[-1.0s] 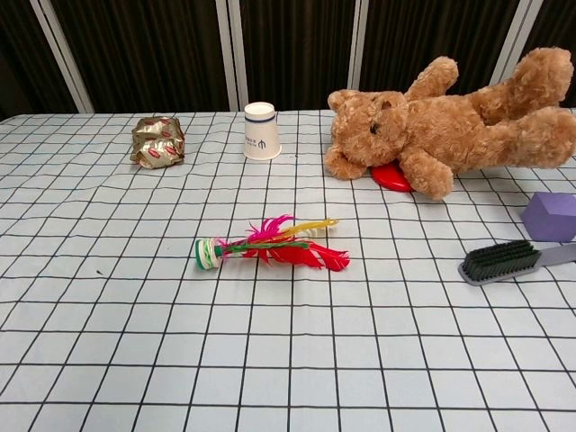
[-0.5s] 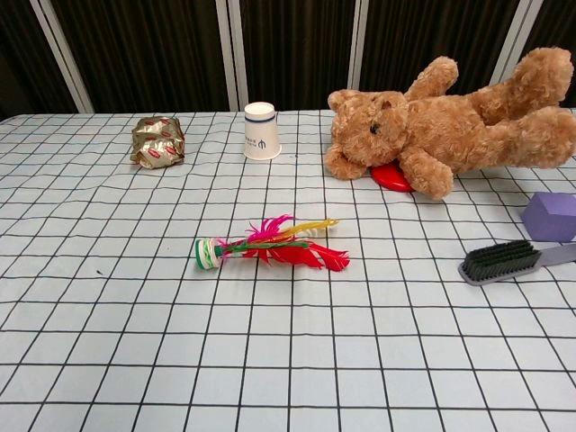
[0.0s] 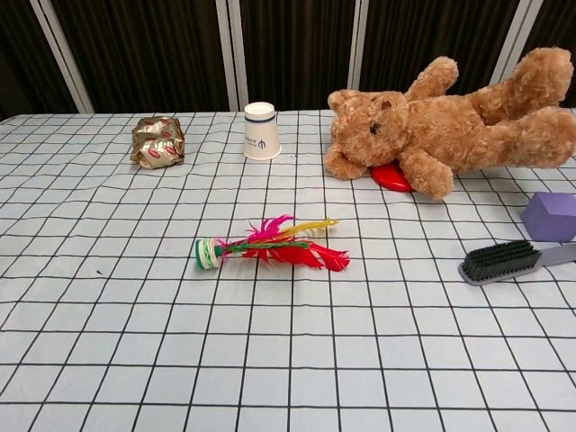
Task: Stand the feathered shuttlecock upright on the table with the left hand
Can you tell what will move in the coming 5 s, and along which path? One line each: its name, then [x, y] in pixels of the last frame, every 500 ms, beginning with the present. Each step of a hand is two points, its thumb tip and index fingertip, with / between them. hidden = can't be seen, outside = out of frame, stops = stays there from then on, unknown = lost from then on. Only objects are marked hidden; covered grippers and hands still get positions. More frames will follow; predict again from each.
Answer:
colorful feathered shuttlecock: [271, 247] [271, 247] [271, 247] [271, 247] [271, 246] [283, 233] [290, 205] [262, 179] [241, 191] [210, 210] [222, 194]
left robot hand: outside [121, 215]/[147, 172] [225, 243]/[239, 212] [281, 254]/[290, 229] [289, 250]/[293, 235] [291, 222]/[291, 217] [277, 185]/[276, 180] [235, 170]/[234, 163] [212, 180]/[210, 171] [198, 196]/[197, 189] [198, 196]/[200, 178]

